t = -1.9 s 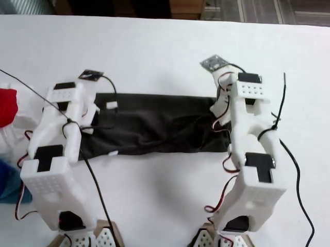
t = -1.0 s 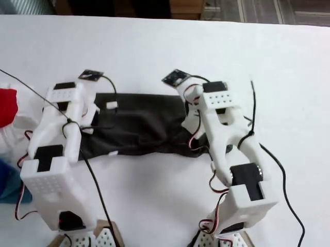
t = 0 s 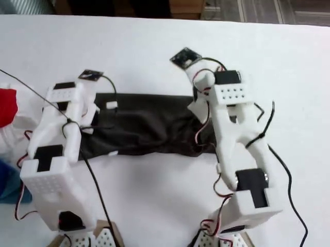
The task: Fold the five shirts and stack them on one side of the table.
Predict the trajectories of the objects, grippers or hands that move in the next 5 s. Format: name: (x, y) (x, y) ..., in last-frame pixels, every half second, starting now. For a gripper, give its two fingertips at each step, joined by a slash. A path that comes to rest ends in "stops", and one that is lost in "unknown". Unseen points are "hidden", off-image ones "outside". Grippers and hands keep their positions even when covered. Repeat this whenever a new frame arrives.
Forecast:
right gripper: (204, 121)/(209, 118) (197, 135)/(202, 132) (193, 136)/(197, 133) (186, 120)/(191, 117) (195, 120)/(200, 118) (207, 121)/(212, 119) (227, 116)/(232, 114) (208, 135)/(212, 132) (193, 137)/(198, 134) (187, 124)/(192, 121) (200, 120)/(205, 117)

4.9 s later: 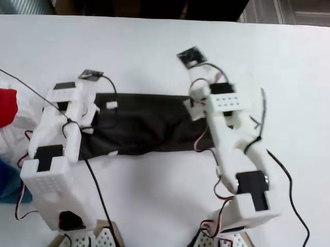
left gripper: (84, 130)/(80, 129) (84, 130)/(80, 129) (84, 130)/(80, 129) (84, 130)/(80, 129) (84, 130)/(80, 129) (84, 130)/(80, 129) (84, 130)/(80, 129) (84, 130)/(80, 129) (84, 130)/(80, 129) (69, 118)/(65, 118) (67, 119)/(62, 119)
right gripper: (197, 118)/(202, 115) (210, 127)/(216, 124) (209, 114)/(214, 112) (210, 117)/(216, 115) (177, 137)/(183, 134) (177, 136)/(182, 133) (207, 134)/(212, 132) (221, 130)/(226, 128) (226, 125)/(231, 123) (247, 149)/(253, 149) (244, 156)/(250, 156)

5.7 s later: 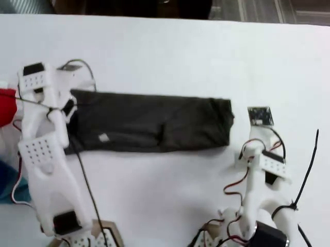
black shirt: (146, 122) (131, 119) (140, 122) (163, 122) (169, 122) stops
left gripper: (63, 121)/(59, 120) (56, 116)/(51, 115) (89, 119)/(85, 117) (157, 123)/(153, 120) (183, 122)/(178, 118) (174, 116)/(166, 112) (155, 110)/(144, 105) (124, 105)/(110, 101) (54, 118)/(41, 117) (43, 168)/(34, 169) (55, 171)/(46, 172)
right gripper: (240, 165)/(246, 165) (240, 165)/(246, 165) (240, 165)/(246, 165) (241, 165)/(247, 166) (241, 165)/(247, 166) (241, 165)/(247, 166) (241, 165)/(247, 166) (241, 165)/(247, 166) (233, 157)/(239, 157) (196, 122)/(202, 120) (166, 119)/(172, 117)

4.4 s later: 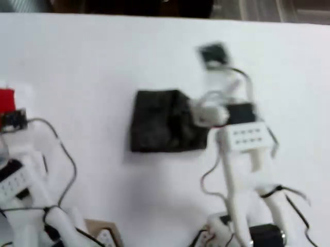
black shirt: (170, 122) (170, 122) (170, 122) (171, 123) (172, 123) (176, 124) (180, 125) stops
left gripper: (41, 168)/(32, 168) (52, 171)/(44, 172) (55, 171)/(46, 172) (55, 171)/(46, 172) (55, 171)/(46, 172) (56, 172)/(47, 173) (56, 172)/(47, 173) (56, 172)/(47, 173) (56, 172)/(47, 173) (56, 172)/(47, 173) (63, 161)/(54, 161)
right gripper: (202, 122)/(208, 121) (172, 120)/(178, 117) (184, 129)/(189, 127) (198, 130)/(203, 127) (165, 133)/(170, 130) (181, 133)/(186, 131) (198, 135)/(203, 132) (202, 133)/(208, 131) (197, 118)/(203, 115) (218, 110)/(223, 107) (220, 111)/(225, 109)

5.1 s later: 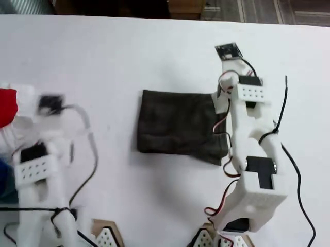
black shirt: (182, 126) (182, 126) (182, 126) (182, 126) (181, 126) (181, 126) (180, 125) (177, 124) (174, 122) stops
left gripper: (65, 158)/(56, 158) (120, 146)/(113, 140) (147, 146)/(141, 141) (152, 146)/(145, 144) (129, 133)/(123, 132) (142, 109)/(135, 108) (153, 102)/(146, 101) (150, 98)/(144, 97) (148, 94)/(141, 93) (147, 95)/(141, 95) (145, 118)/(139, 117)
right gripper: (219, 112)/(225, 110) (218, 109)/(224, 108) (216, 114)/(222, 113) (216, 114)/(222, 113) (213, 114)/(220, 113) (220, 128)/(226, 127) (225, 149)/(232, 148) (234, 143)/(241, 143) (243, 137)/(250, 137) (236, 122)/(243, 121) (218, 109)/(227, 108)

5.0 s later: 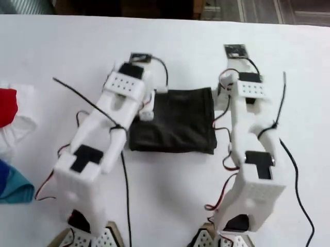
left gripper: (145, 118)/(139, 117) (140, 143)/(134, 142) (137, 134)/(130, 133) (134, 125)/(127, 125) (133, 118)/(125, 118) (135, 114)/(127, 114) (136, 109)/(129, 109) (120, 108)/(113, 109) (99, 108)/(92, 110) (78, 109)/(71, 111) (69, 133)/(61, 135)
right gripper: (218, 109)/(227, 108) (201, 108)/(214, 107) (204, 119)/(217, 118) (208, 130)/(220, 128) (209, 140)/(221, 138) (207, 150)/(219, 148) (204, 161)/(217, 158) (200, 149)/(214, 147) (196, 133)/(210, 131) (192, 116)/(207, 114) (191, 121)/(206, 119)

